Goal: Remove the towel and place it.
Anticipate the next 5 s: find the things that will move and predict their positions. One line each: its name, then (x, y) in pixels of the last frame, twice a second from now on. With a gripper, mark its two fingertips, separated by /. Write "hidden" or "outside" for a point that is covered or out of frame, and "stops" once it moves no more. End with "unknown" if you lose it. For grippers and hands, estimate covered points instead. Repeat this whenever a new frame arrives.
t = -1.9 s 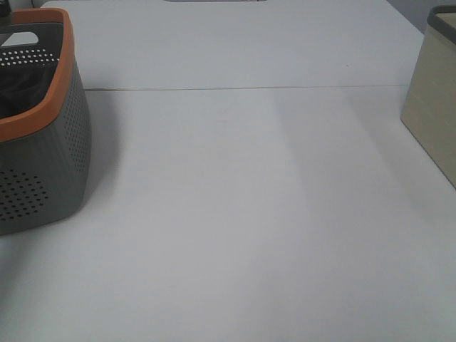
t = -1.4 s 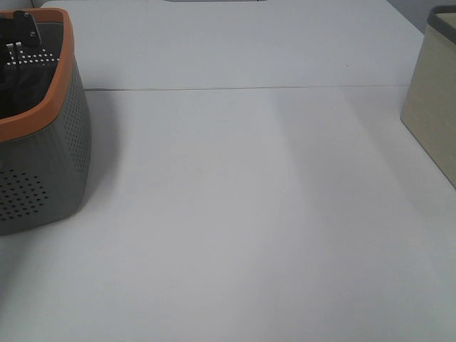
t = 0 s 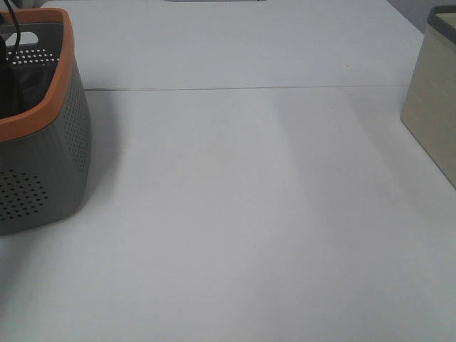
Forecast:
dark grey towel: (20, 90) (18, 78) (16, 66) (26, 53) (36, 41) (138, 57) (240, 76) (256, 85) (249, 82) (257, 81) (253, 77)
right gripper: outside outside outside outside outside outside (326, 35)/(329, 30) (306, 42)/(309, 37) (303, 38)/(316, 29) (295, 43)/(325, 26) (272, 70)/(310, 41)

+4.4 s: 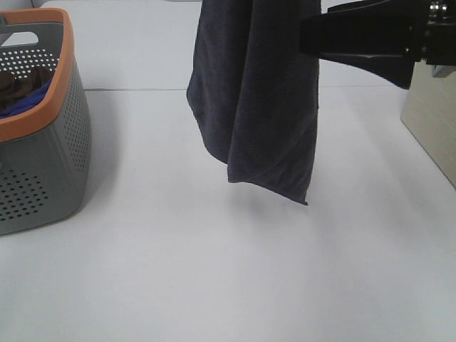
dark grey towel: (258, 82) (254, 78) (249, 76) (238, 86) (252, 95) (261, 89) (252, 85) (260, 85) (264, 85) (272, 87) (290, 97)
right gripper: (300, 37)/(328, 23) (276, 65)/(313, 38) (255, 87)/(299, 51) (241, 87)/(286, 51) (226, 110)/(274, 73) (235, 134)/(274, 109) (249, 151)/(276, 134) (263, 162)/(279, 150) (274, 155)/(283, 147) (306, 138)/(309, 134) (377, 105)/(379, 100)

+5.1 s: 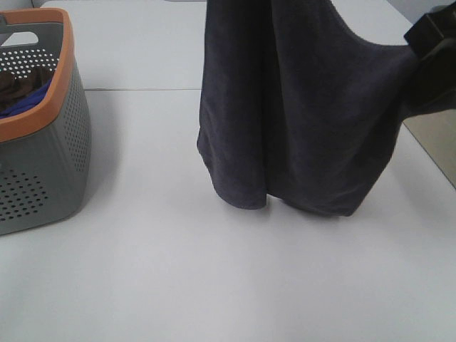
dark grey towel: (295, 100) (271, 83) (252, 53) (243, 30) (249, 72) (256, 119) (258, 145) (257, 161) (253, 172) (252, 174) (251, 175)
left gripper: outside outside outside outside outside (168, 133)/(173, 135) (159, 182)/(164, 184) (152, 213)/(157, 214) (148, 221)/(153, 222) (146, 187)/(168, 197) (144, 147)/(186, 168)
right gripper: (395, 96)/(398, 90) (385, 65)/(386, 59) outside outside outside (347, 131)/(352, 131) (354, 183)/(359, 183) (361, 209)/(368, 209) (351, 202)/(381, 194) (359, 161)/(398, 155) (370, 115)/(416, 112)

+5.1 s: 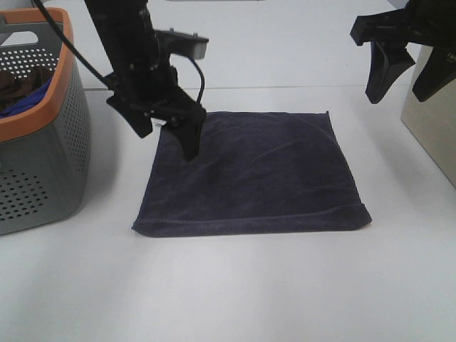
left gripper: (143, 137)/(190, 160) (133, 40)/(192, 53) outside outside outside outside outside outside outside outside outside
right gripper: (373, 103)/(420, 101) (439, 54)/(455, 51) outside outside outside outside outside outside outside outside outside

